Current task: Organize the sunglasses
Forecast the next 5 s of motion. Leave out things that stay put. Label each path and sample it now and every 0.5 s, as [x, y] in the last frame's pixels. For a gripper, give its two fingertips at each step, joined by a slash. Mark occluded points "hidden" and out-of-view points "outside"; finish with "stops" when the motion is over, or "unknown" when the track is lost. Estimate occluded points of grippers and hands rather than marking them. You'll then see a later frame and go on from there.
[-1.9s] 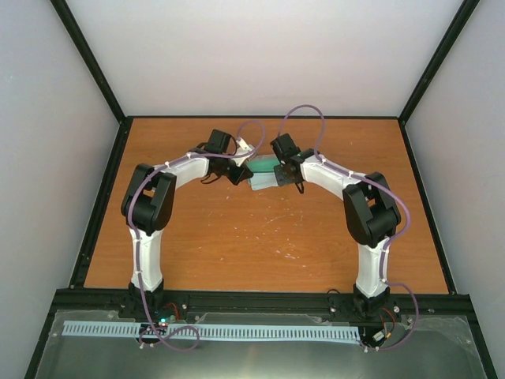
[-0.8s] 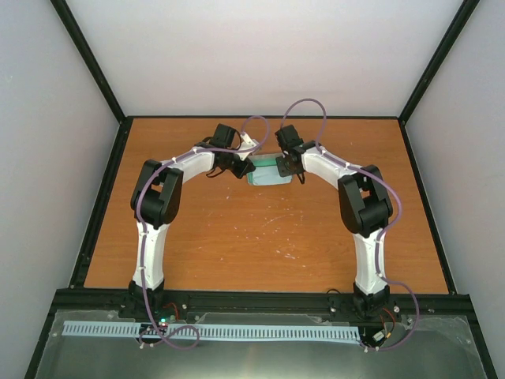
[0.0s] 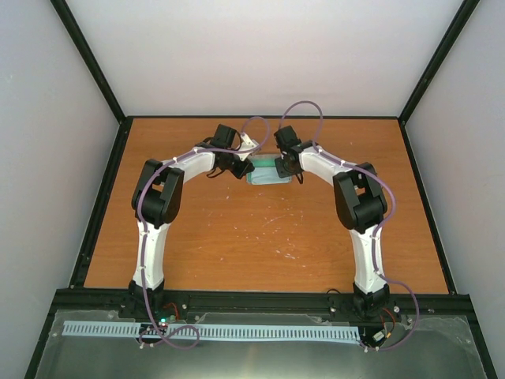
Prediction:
dark sunglasses: hidden hidden hidden hidden hidden hidden hidden [352, 190] [351, 190] [342, 190] [332, 192]
robot's left gripper: [253, 169]/[253, 170] [252, 167]/[252, 167] [252, 169]/[252, 169] [251, 167]/[253, 168] [249, 165]/[255, 171] [244, 170]/[252, 177] [239, 169]/[251, 180] [233, 169]/[245, 180] [221, 166]/[234, 176] stops
robot's right gripper: [289, 169]/[289, 169] [288, 169]/[288, 169] [288, 169]/[288, 168] [288, 169]/[289, 168] [287, 169]/[290, 168] [290, 173]/[293, 172] [293, 172]/[302, 170] [322, 169]/[338, 174] [354, 179]/[357, 182] [342, 181]/[344, 183] [329, 186]/[337, 191]

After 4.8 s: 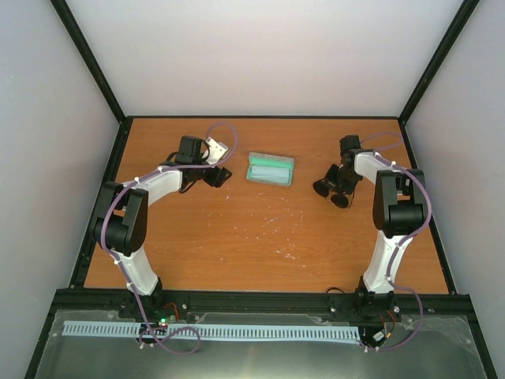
dark sunglasses: [332, 192] [331, 192] [331, 192] [331, 191] [330, 189] [330, 189] [329, 188] [325, 185] [322, 184] [318, 174] [308, 153]
robot's left gripper: [217, 165]/[230, 174] [217, 164]/[231, 174] [214, 161]/[228, 171] [205, 159]/[220, 168] [201, 158]/[216, 167] [201, 159]/[215, 168] [198, 159]/[213, 168] [199, 159]/[214, 168] [200, 160]/[214, 169] [207, 150]/[220, 158] [238, 119]/[245, 128]
robot's right gripper: [330, 188]/[332, 190] [340, 163]/[348, 174] [335, 188]/[338, 203] [328, 194]/[331, 210] [328, 186]/[330, 201] [326, 182]/[329, 199] [326, 186]/[328, 201] [325, 190]/[327, 199] [323, 195]/[324, 197] [323, 185]/[323, 186] [302, 150]/[303, 151]

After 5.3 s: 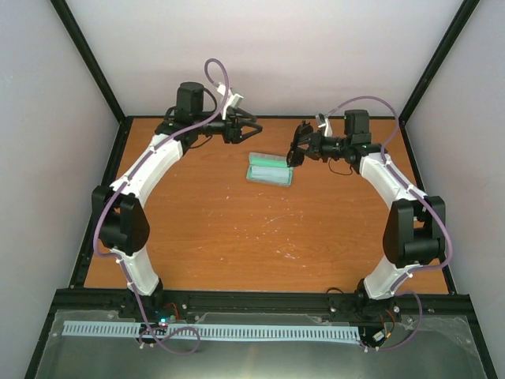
grey glasses case with green lining: [271, 169] [271, 169] [271, 169] [272, 171] [278, 172] [279, 172] stops
light blue cleaning cloth: [270, 174] [270, 174] [270, 174] [272, 176] [281, 176] [283, 175] stops
dark sunglasses: [298, 144] [300, 160] [304, 170] [304, 171] [304, 173] [297, 166] [288, 170] [284, 174] stops
robot's left gripper: [257, 120]/[262, 129] [240, 125]/[244, 128] [241, 142]/[246, 145] [249, 154]/[255, 157] [255, 174]/[260, 177] [254, 174]/[260, 177] [257, 164]/[263, 168] [259, 162]/[266, 166] [264, 160]/[271, 164] stops
robot's right gripper: [292, 145]/[292, 146] [293, 161]/[294, 161] [298, 169]/[299, 170] [299, 169]/[300, 170] [299, 175]/[300, 176] [289, 167]/[290, 168] [281, 174]/[282, 174] [276, 176]/[278, 176] [274, 179]/[278, 182] [276, 179]/[281, 182] [280, 180]/[285, 182]

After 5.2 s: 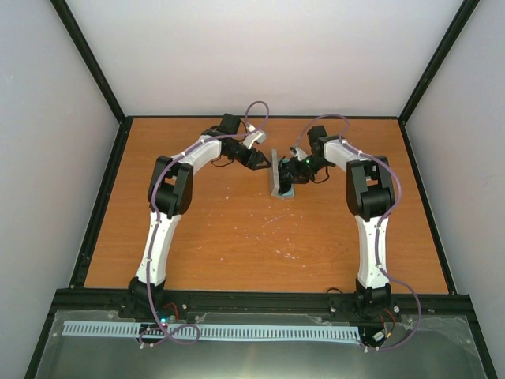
robot's left gripper: [263, 162]/[270, 166] [263, 163]/[270, 167] [262, 166]/[269, 170] [262, 169]/[269, 173] [263, 168]/[268, 172] [264, 165]/[270, 168] [272, 167]/[277, 171] [275, 169]/[281, 173] [275, 170]/[281, 174] [278, 168]/[283, 173] [274, 166]/[284, 175]
robot's right gripper: [280, 180]/[286, 183] [289, 177]/[292, 178] [287, 182]/[289, 182] [281, 186]/[283, 186] [291, 164]/[295, 165] [303, 176]/[304, 177] [297, 180]/[297, 180] [295, 181]/[295, 181] [293, 181]/[293, 182] [285, 187]/[285, 187] [290, 192]/[291, 192]

